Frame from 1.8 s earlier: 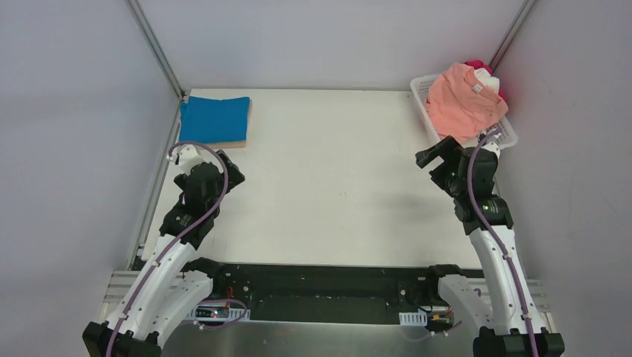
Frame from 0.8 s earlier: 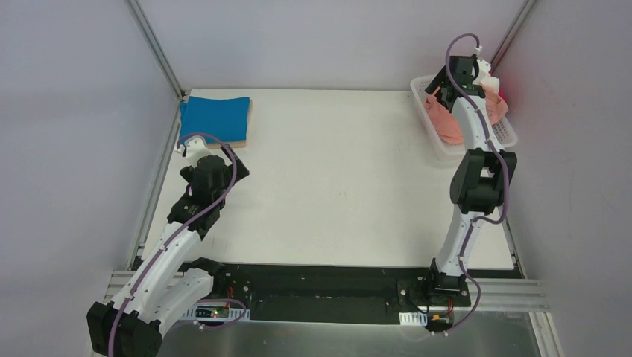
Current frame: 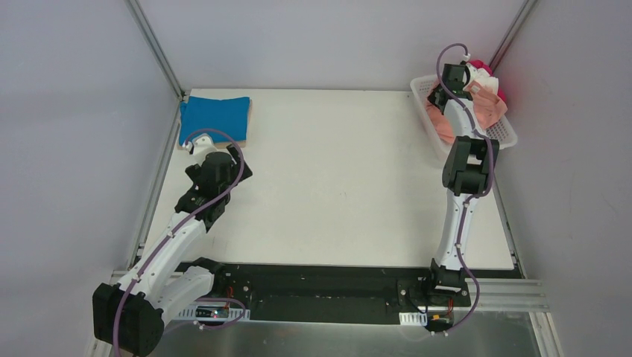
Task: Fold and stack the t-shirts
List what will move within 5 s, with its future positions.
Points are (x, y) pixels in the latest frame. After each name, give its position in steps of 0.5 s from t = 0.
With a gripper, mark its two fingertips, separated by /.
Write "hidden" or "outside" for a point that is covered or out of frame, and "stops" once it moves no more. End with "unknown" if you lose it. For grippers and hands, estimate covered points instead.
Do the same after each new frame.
salmon pink t-shirt: (464, 108) (462, 102) (455, 86) (371, 88) (344, 141) (332, 192) (332, 192) (332, 192) (330, 193) (326, 172) (328, 138)
left gripper: (230, 145)/(213, 160) (223, 145)/(207, 160) (216, 148)/(201, 163) (213, 153)/(199, 168) (215, 160)/(200, 175) (223, 167)/(208, 182) (249, 179)/(236, 192) (266, 188)/(258, 195) (265, 185)/(263, 188) (245, 167)/(243, 170) (204, 135)/(203, 139)
right gripper: (429, 98)/(433, 102) (454, 72)/(457, 75) (460, 29)/(461, 34) (394, 4)/(397, 7) (394, 76)/(403, 84) (396, 154)/(413, 166) (335, 165)/(355, 181) (300, 170)/(318, 191) (308, 161)/(320, 173) (360, 135)/(363, 140) (435, 107)/(435, 113)

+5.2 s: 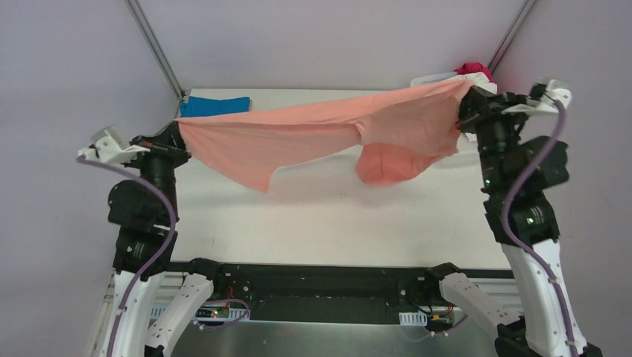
salmon pink t-shirt: (331, 130) (335, 183) (331, 196) (338, 213) stops
left gripper: (177, 120)/(177, 124) (129, 140)/(129, 144) (178, 114)/(178, 118) (238, 151)/(233, 154) (248, 135)/(224, 147) (256, 146)/(234, 162) (256, 161)/(234, 178) stops
right gripper: (464, 100)/(462, 106) (541, 135)/(540, 140) (477, 116)/(474, 121) (406, 145)/(411, 149) (399, 130)/(418, 147) (386, 175)/(407, 193) (383, 182)/(402, 197) (384, 176)/(402, 189) (384, 173)/(401, 186) (386, 176)/(397, 183) (390, 178)/(393, 181)

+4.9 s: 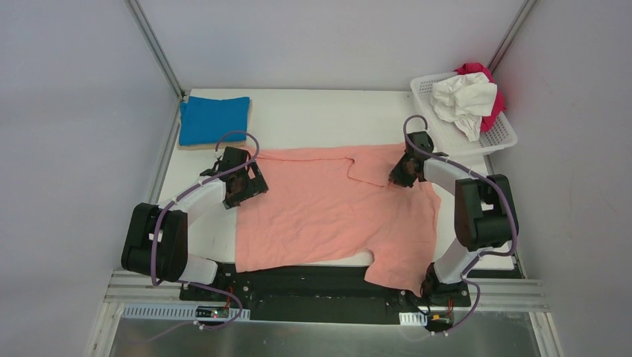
left gripper: (255, 163)/(233, 179) (255, 162)/(233, 179) (254, 162)/(232, 179) (254, 161)/(232, 178) (255, 159)/(233, 176) (255, 159)/(233, 176) (255, 159)/(233, 176) (255, 159)/(233, 176) (255, 159)/(233, 176) (255, 159)/(233, 176) (261, 129)/(239, 144)
right gripper: (389, 178)/(393, 181) (390, 178)/(393, 181) (391, 177)/(394, 180) (391, 161)/(394, 164) (390, 129)/(393, 132) (389, 104)/(396, 118) (375, 108)/(391, 128) (359, 119)/(379, 138) (354, 108)/(374, 128) (354, 81)/(372, 108) (356, 136)/(377, 156)

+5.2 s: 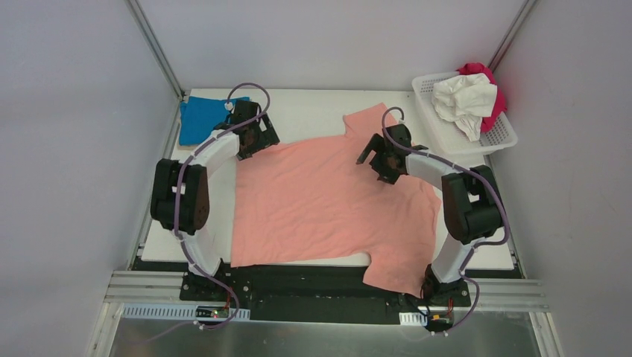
salmon pink t-shirt: (341, 200) (341, 192) (342, 179) (342, 172) (342, 172) (342, 172) (342, 173) stops
left gripper: (265, 114)/(242, 128) (274, 100)/(251, 113) (277, 82)/(254, 95) (277, 75)/(254, 87) (273, 88)/(249, 99) (260, 134)/(238, 148) (255, 167)/(234, 183) (244, 176)/(226, 192) (230, 185)/(216, 200) (238, 196)/(229, 208) (241, 211)/(238, 216)
right gripper: (357, 163)/(379, 179) (367, 155)/(388, 174) (373, 147)/(393, 167) (378, 140)/(397, 160) (377, 151)/(398, 169) (372, 179)/(396, 196) (379, 191)/(403, 208) (380, 199)/(405, 213) (375, 217)/(400, 225) (376, 248)/(404, 258) (375, 258)/(398, 265)

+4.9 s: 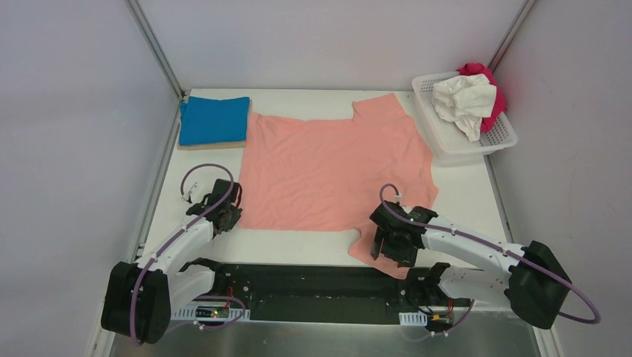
salmon pink t-shirt: (341, 178) (341, 177) (340, 185) (340, 179) (340, 165) stops
left gripper: (241, 211)/(238, 216) (242, 214)/(240, 218) (239, 229)/(237, 232) (243, 208)/(241, 212) (245, 177)/(243, 181) (245, 172)/(243, 177) (248, 161)/(220, 192) (259, 141)/(236, 159) (264, 149)/(240, 164) (264, 147)/(240, 162) (268, 135)/(244, 150)
right gripper: (373, 257)/(399, 265) (387, 261)/(392, 263) (395, 265)/(400, 266) (392, 220)/(396, 222) (388, 175)/(392, 178) (385, 165)/(389, 168) (379, 143)/(400, 155) (373, 170)/(396, 186) (365, 157)/(387, 175) (360, 126)/(379, 146) (372, 155)/(395, 174)

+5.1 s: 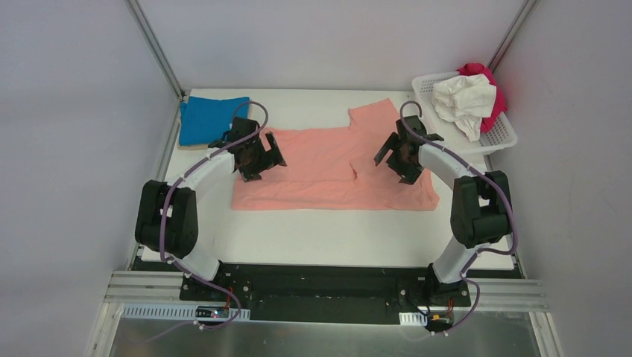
salmon pink t-shirt: (340, 163) (340, 171) (342, 200) stops
left gripper: (270, 132)/(245, 147) (274, 147)/(250, 160) (267, 176)/(245, 191) (265, 156)/(241, 171) (258, 136)/(231, 159) (251, 143)/(230, 161) (246, 156)/(235, 163) (245, 160)/(242, 162) stops
right gripper: (375, 164)/(400, 181) (380, 187)/(405, 204) (389, 215)/(413, 236) (396, 196)/(419, 216) (391, 155)/(414, 171) (388, 143)/(412, 158) (385, 138)/(411, 154) (379, 126)/(404, 139) (377, 123)/(400, 133) (383, 127)/(398, 133) (392, 131)/(396, 132)

